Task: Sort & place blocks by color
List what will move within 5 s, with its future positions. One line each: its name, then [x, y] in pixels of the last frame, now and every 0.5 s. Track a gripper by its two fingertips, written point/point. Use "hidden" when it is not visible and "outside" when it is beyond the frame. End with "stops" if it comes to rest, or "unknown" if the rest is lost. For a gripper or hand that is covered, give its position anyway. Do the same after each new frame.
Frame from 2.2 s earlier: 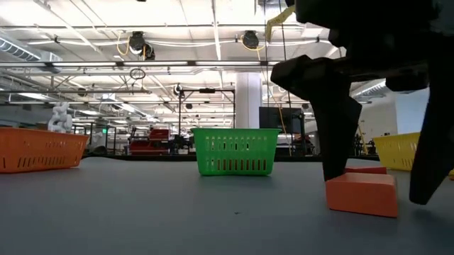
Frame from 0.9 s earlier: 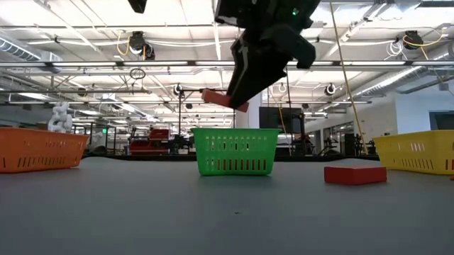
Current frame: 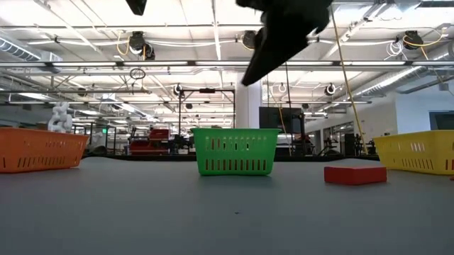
red flat block: [355, 175] [355, 175] [356, 170] [353, 157] [346, 113] [381, 97] [416, 98] hidden hidden hidden hidden
robot's right gripper: [255, 79]/[250, 83] [339, 113]/[318, 115] [369, 166]/[337, 164] [360, 171]/[346, 170] [341, 102]/[337, 103] [383, 93]/[383, 94] [428, 102]/[429, 102] [434, 101]/[438, 102] [417, 92]/[416, 98] [403, 76]/[397, 92] [404, 99]/[406, 115]

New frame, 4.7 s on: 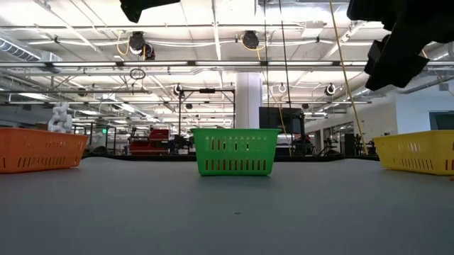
orange triangular block: [453, 178] [453, 178] [453, 178] [453, 178] [453, 178] hidden hidden hidden [440, 131] [364, 68] [262, 60]
robot's right gripper: [382, 59]/[371, 81] outside outside outside outside outside outside outside outside [347, 30]/[342, 53] [258, 53]/[259, 64]

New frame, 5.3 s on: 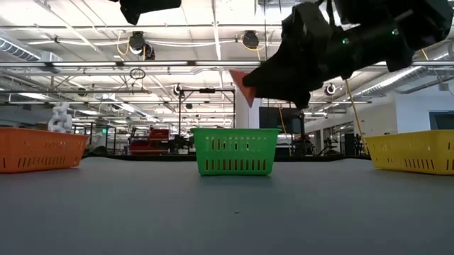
orange triangular block: [245, 86] [249, 120] [250, 122] [250, 122] [250, 122] [250, 122] [250, 122] [250, 122] [250, 122] [250, 122] hidden
robot's left gripper: [180, 1]/outside [177, 5]/outside outside outside outside [154, 11]/[149, 5] [165, 23]/[162, 21] [168, 26]/[165, 25] stops
robot's right gripper: [246, 83]/[248, 92] [246, 89]/[247, 104] [242, 66]/[241, 86] [235, 13]/[231, 39] [287, 40]/[275, 53] outside outside outside outside [425, 127]/[415, 132] [255, 106]/[257, 113]

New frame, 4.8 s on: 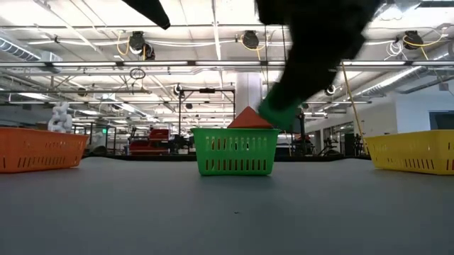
green block: [279, 110] [252, 113] [223, 83] [170, 42] [159, 9] [162, 2] [163, 1] [165, 1] [165, 0] [166, 0] [169, 0]
robot's left gripper: [168, 27]/[166, 25] [167, 28]/[165, 26] [166, 29]/[164, 26] outside outside outside/[131, 9] outside/[146, 10] outside/[151, 3] outside outside/[162, 13] outside
robot's right gripper: [277, 101]/[278, 109] [252, 114]/[255, 115] [216, 68]/[220, 74] [165, 39]/[171, 48] [158, 14]/[164, 26] outside/[163, 3] outside outside/[165, 4] outside outside outside/[174, 4]

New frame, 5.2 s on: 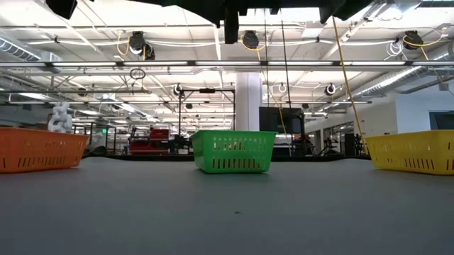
green block: [171, 0] [173, 2] [170, 1] [167, 0] hidden hidden hidden [21, 79] hidden hidden hidden
robot's left gripper: outside outside outside outside outside outside [101, 52]/[100, 57] [18, 80]/[12, 84] [23, 82]/[15, 87] [29, 83]/[8, 91] outside
robot's right gripper: outside/[175, 7] outside/[178, 1] outside outside outside [169, 1]/[181, 30] outside/[192, 15] outside/[198, 5] outside/[198, 5] outside/[198, 6] outside

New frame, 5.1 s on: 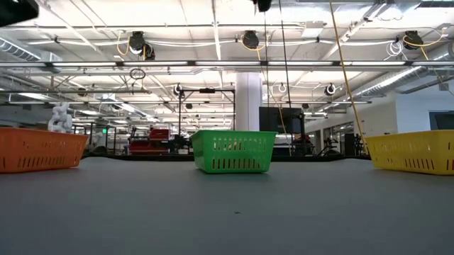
small red block: hidden hidden hidden hidden [123, 69] [209, 18] hidden hidden hidden hidden hidden
robot's left gripper: outside outside outside outside [122, 79]/[95, 80] [219, 3]/[217, 9] outside outside outside outside [234, 7]/[235, 19]
robot's right gripper: outside outside outside outside outside outside outside/[257, 13] outside outside outside [285, 32]/[288, 43]

